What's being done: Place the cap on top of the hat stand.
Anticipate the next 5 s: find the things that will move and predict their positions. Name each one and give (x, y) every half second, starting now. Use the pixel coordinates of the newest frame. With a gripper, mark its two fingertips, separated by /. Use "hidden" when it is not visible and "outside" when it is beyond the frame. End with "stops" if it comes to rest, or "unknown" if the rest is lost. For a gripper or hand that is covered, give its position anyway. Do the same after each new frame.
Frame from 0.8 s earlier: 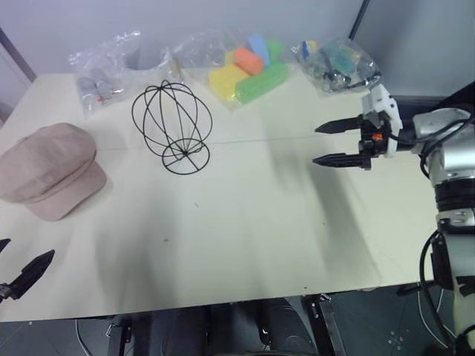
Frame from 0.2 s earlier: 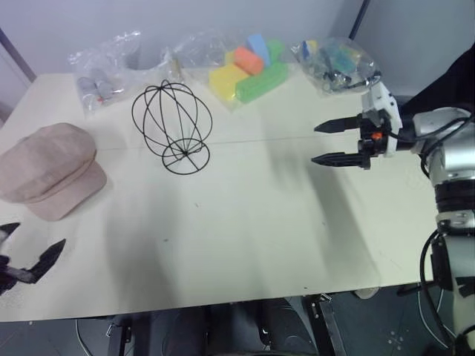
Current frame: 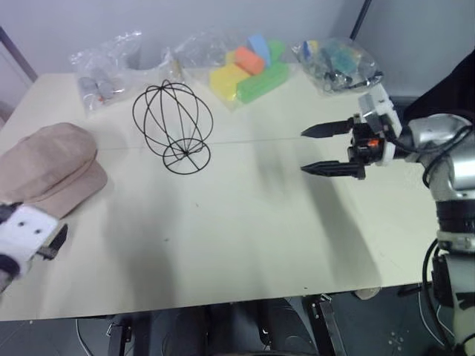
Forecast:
pinkish-beige cap: (50, 171) (53, 166) (53, 165) (64, 77) (147, 75) (183, 123) (183, 132) (177, 134) (180, 135) (180, 136) (176, 137)
left gripper: (22, 202)/(67, 224) (54, 177)/(85, 194) (72, 168)/(84, 176) (80, 87)/(82, 92) (152, 94)/(153, 98) (191, 151)/(191, 155) (167, 156)/(188, 179) (128, 157)/(160, 189) (122, 175)/(151, 205) (54, 168)/(77, 192) (40, 165)/(56, 191)
right gripper: (301, 134)/(301, 168) (295, 126)/(294, 168) (297, 123)/(295, 167) (317, 107)/(310, 149) (328, 98)/(315, 138) (318, 107)/(304, 143) (319, 113)/(305, 147) (324, 110)/(312, 141) (329, 104)/(316, 135) (312, 121)/(303, 158) (229, 148)/(228, 183)

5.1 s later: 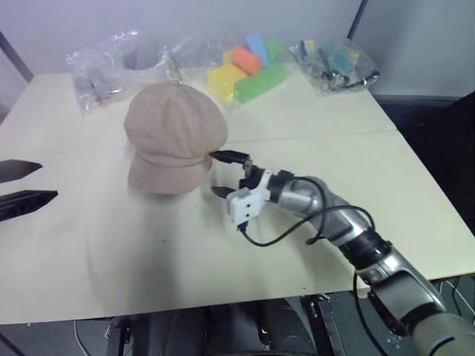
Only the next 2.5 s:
left gripper: (42, 165)/(58, 193) (50, 155)/(65, 183) (52, 152)/(66, 180) stops
right gripper: (209, 154)/(211, 188) (179, 165)/(186, 194) (191, 170)/(194, 184) (198, 174)/(198, 178) (205, 173)/(207, 176) (212, 171)/(213, 175)

